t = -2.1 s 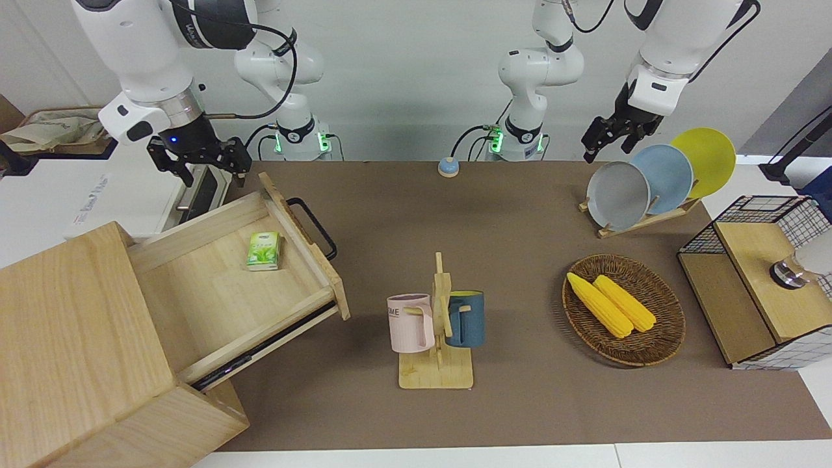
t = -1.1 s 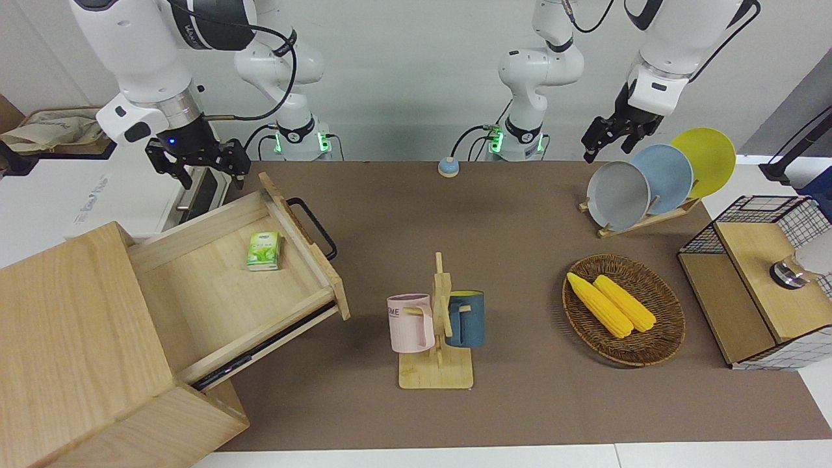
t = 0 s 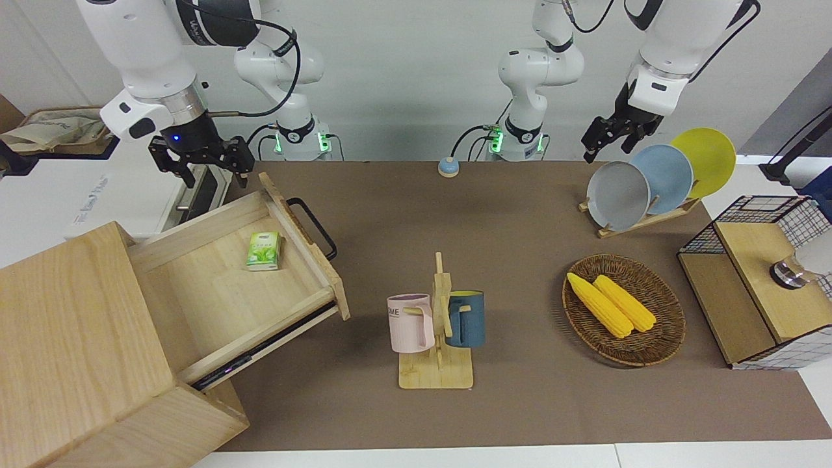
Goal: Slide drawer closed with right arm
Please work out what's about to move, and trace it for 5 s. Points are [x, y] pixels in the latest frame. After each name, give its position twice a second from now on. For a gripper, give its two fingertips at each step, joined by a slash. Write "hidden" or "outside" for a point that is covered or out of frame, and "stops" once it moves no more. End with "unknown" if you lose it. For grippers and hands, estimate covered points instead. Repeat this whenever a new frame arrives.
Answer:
robot's right gripper: [197, 185]/[238, 185] [215, 188]/[222, 188] [218, 186]/[219, 186] [241, 168]/[242, 168] [290, 160]/[290, 160] [340, 194]/[340, 194] [382, 220]/[382, 220] [396, 217]/[397, 217] [387, 224]/[388, 224] [364, 239]/[364, 239] [352, 253]/[352, 254]

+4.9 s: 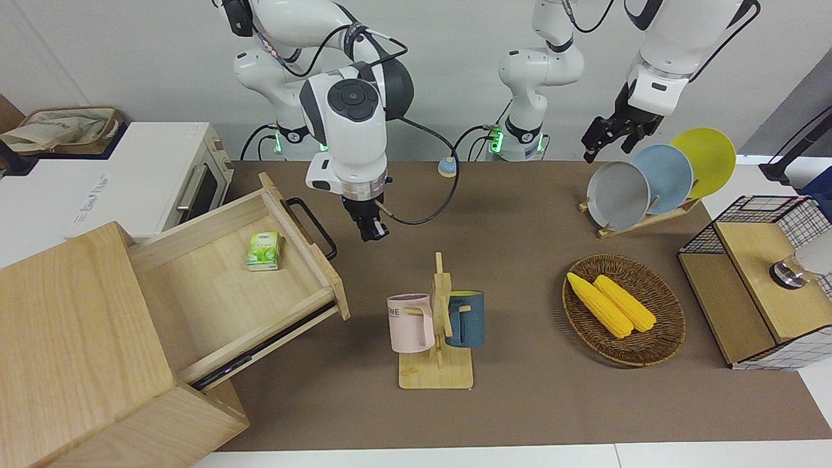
wooden drawer with black handle: [230, 282] [228, 283] [213, 291] [183, 307] [153, 322] [120, 340] [110, 344] [90, 356] stops
small green box: [264, 251] [262, 252] [247, 259] [217, 274] [187, 289] [153, 306] [143, 309] hidden hidden hidden hidden
robot's right gripper: [354, 250]/[355, 250] [341, 262]/[341, 263] [322, 277]/[322, 277] [300, 290]/[300, 290] [273, 298]/[273, 298] [240, 302]/[240, 302] [213, 305]/[213, 305] [210, 305]/[210, 305] [210, 305]/[210, 306] [244, 305]/[244, 305] [283, 277]/[283, 277]

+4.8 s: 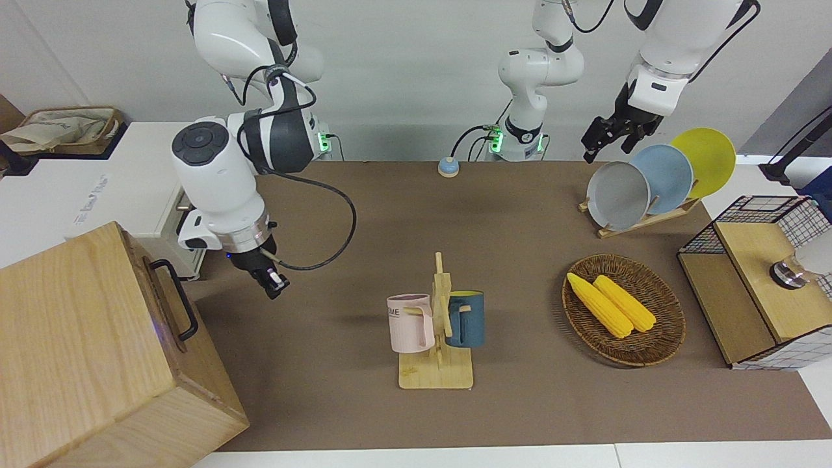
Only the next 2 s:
robot's right gripper: [274, 294]/[274, 294] [280, 248]/[280, 248] [254, 209]/[255, 209] [242, 197]/[244, 197] [221, 188]/[259, 190]

